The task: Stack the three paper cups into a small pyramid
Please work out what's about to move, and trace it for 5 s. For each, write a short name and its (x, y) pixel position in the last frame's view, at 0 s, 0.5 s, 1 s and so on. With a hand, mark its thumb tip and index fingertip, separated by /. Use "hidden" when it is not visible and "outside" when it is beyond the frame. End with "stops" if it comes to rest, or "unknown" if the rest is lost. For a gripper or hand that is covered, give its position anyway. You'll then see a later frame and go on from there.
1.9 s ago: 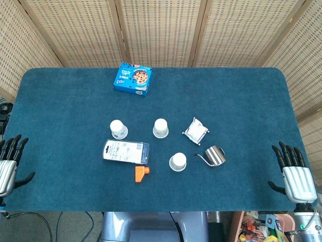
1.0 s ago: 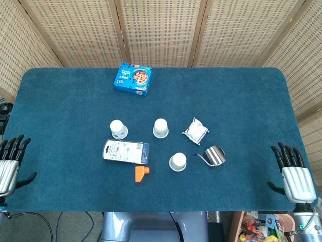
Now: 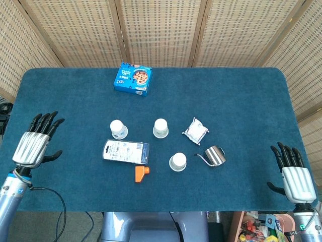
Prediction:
white paper cup: (119, 130) (119, 130) (119, 130) (119, 130) (119, 130) (120, 128) (130, 128) (159, 141) (165, 144) (165, 152) (157, 156)
left robot hand: (61, 151)/(64, 119) (89, 139)/(96, 113) (102, 137)/(110, 113) (112, 136)/(121, 113) (115, 135)/(122, 115) (116, 133)/(122, 114) (124, 133)/(132, 114) (152, 146)/(163, 128) (158, 149)/(170, 131) (159, 158)/(173, 139) (151, 162)/(166, 143)
right robot hand: (267, 183)/(271, 146) (268, 182)/(273, 146) (272, 180)/(279, 144) (276, 179)/(285, 143) (278, 179)/(288, 142) (278, 178)/(288, 142) (277, 178)/(288, 142) (280, 177)/(292, 141) (282, 177)/(295, 141) stops

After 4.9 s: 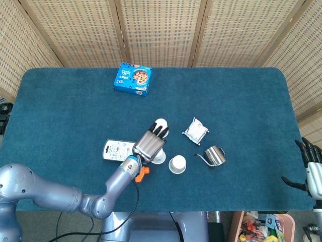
white paper cup: (157, 155) (157, 160) (158, 165) stops
left robot hand: (150, 161)/(166, 142) (151, 166)/(166, 148) (152, 170)/(167, 152) (152, 171)/(169, 153) (152, 170)/(171, 150) (147, 163)/(166, 140) (116, 159)/(127, 131) (78, 175)/(84, 146) (64, 184)/(67, 155) (63, 182)/(66, 153) (63, 180)/(65, 152)
right robot hand: (282, 177)/(295, 140) (281, 177)/(295, 140) (281, 177)/(295, 141) (282, 177)/(296, 141) (282, 177)/(296, 141) (281, 178)/(295, 141) (277, 179)/(287, 143) (267, 178)/(274, 142) (230, 165)/(229, 129) (185, 146)/(175, 115) (165, 134)/(154, 108)

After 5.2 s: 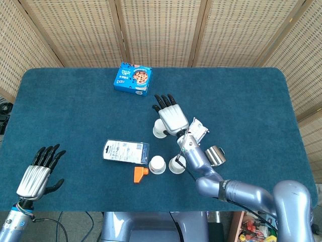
white paper cup: (160, 129) (160, 129) (160, 129) (159, 128) (159, 131) (163, 142) (172, 154) (173, 160) (170, 162) stops
right robot hand: (164, 132)/(153, 106) (166, 134)/(155, 111) (166, 134)/(157, 113) (164, 133)/(156, 113) (165, 136)/(156, 115) (170, 148)/(160, 126) (178, 160)/(169, 137) (179, 166)/(169, 143) (176, 168)/(165, 145) (174, 167)/(164, 145) (178, 167)/(164, 138)

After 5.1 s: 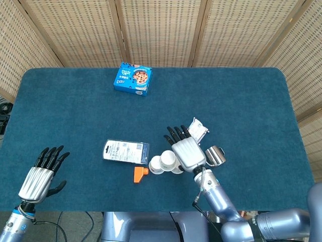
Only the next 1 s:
right robot hand: (179, 167)/(165, 136) (215, 158)/(203, 122) (237, 164)/(235, 127)

